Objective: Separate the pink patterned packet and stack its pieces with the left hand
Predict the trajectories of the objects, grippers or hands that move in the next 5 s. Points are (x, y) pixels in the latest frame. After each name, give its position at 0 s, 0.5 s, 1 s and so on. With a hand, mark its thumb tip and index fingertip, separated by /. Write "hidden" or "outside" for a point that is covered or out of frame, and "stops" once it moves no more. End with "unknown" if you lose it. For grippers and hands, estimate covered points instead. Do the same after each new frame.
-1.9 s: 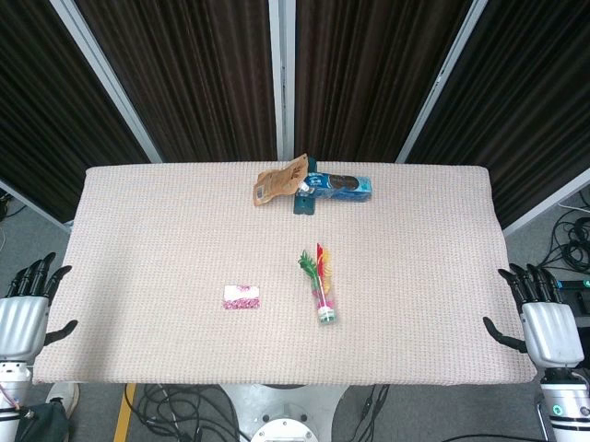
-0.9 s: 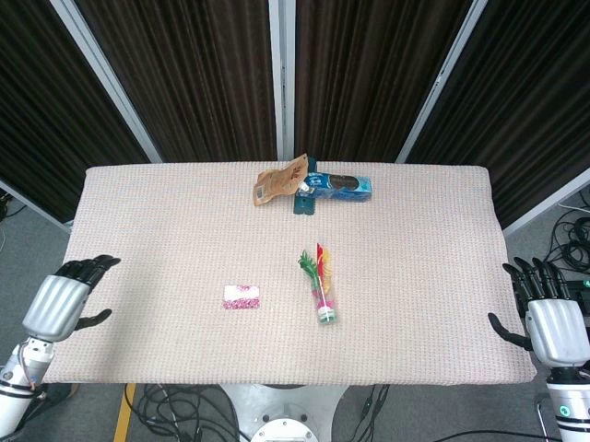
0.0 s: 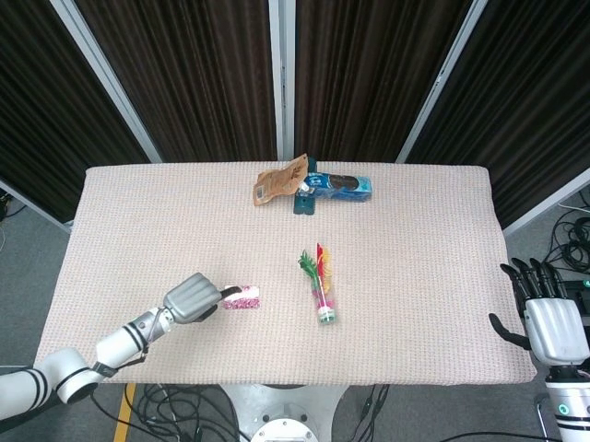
pink patterned packet piece: (242, 296) (242, 296) (239, 298) (230, 299) (229, 299) (218, 301) (203, 302) (195, 302) stops
pink patterned packet piece: (242, 296) (242, 296) (240, 297) (233, 298) (233, 298) (233, 298) (233, 298) (233, 298) (229, 293) (220, 280) (214, 273)
left robot hand: (217, 307)/(241, 290) (236, 307)/(256, 292) (223, 309)/(243, 294) (211, 312)/(232, 296) (217, 312)/(238, 295) (208, 315)/(229, 299) (193, 317)/(214, 299) (203, 320)/(224, 303) (213, 315)/(234, 298) (207, 300)/(227, 284) (215, 299)/(237, 277)
right robot hand: (490, 315)/(501, 265) (496, 315)/(507, 266) (494, 315)/(505, 266) (494, 315)/(504, 266) (499, 317)/(510, 268) (502, 318)/(513, 269) (504, 319)/(516, 270) (507, 321)/(520, 272) (512, 322)/(525, 273) stops

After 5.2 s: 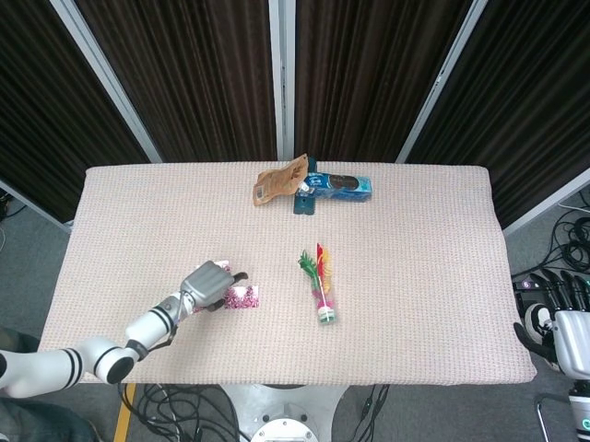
pink patterned packet piece: (242, 296) (242, 296) (242, 296) (240, 298) (240, 300) (239, 300) (233, 294) (209, 282) (191, 291) (192, 297) (195, 300)
left robot hand: (223, 302)/(247, 276) (236, 311)/(259, 279) (235, 314)/(255, 282) (237, 315)/(255, 285) (237, 313)/(254, 285) (237, 312)/(252, 286) (231, 306)/(243, 283) (209, 296)/(216, 271) (189, 304)/(195, 278) (192, 310)/(195, 285) (197, 314)/(198, 288)
right robot hand: (515, 323)/(530, 274) (516, 322)/(531, 274) (515, 322)/(529, 274) (515, 323)/(530, 274) (517, 324)/(532, 274) (518, 325)/(534, 276) (518, 324)/(533, 276) (513, 322)/(527, 273) (505, 318)/(516, 270) stops

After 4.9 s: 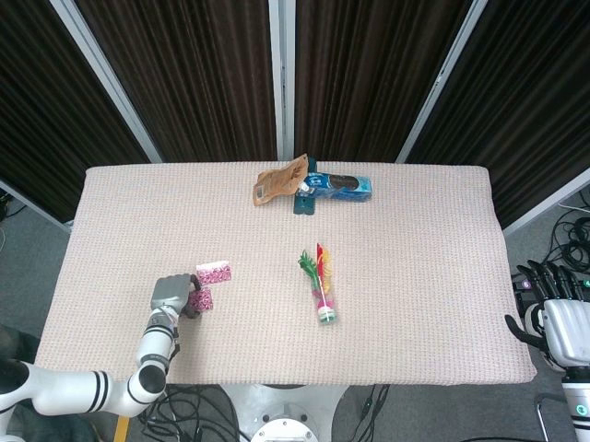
pink patterned packet piece: (214, 273) (214, 273) (214, 273) (214, 273) (214, 273) (214, 273) (214, 273) (215, 271) (208, 271) (196, 286) (197, 298)
left robot hand: (197, 314)/(198, 288) (196, 313)/(198, 287) (199, 315)/(200, 288) (207, 294)/(209, 264) (215, 287)/(217, 258) (216, 287)/(220, 265) (216, 286)/(218, 262) (216, 283)/(218, 259) (210, 283)/(211, 261) (196, 301)/(198, 277) (198, 313)/(199, 289)
right robot hand: (506, 316)/(518, 266) (507, 316)/(519, 267) (509, 317)/(521, 267) (511, 317)/(523, 268) (513, 319)/(526, 268) (514, 319)/(527, 269) (514, 319)/(528, 269) (516, 319)/(530, 269) (515, 319)/(530, 269) (513, 319)/(527, 269) (511, 319)/(524, 269)

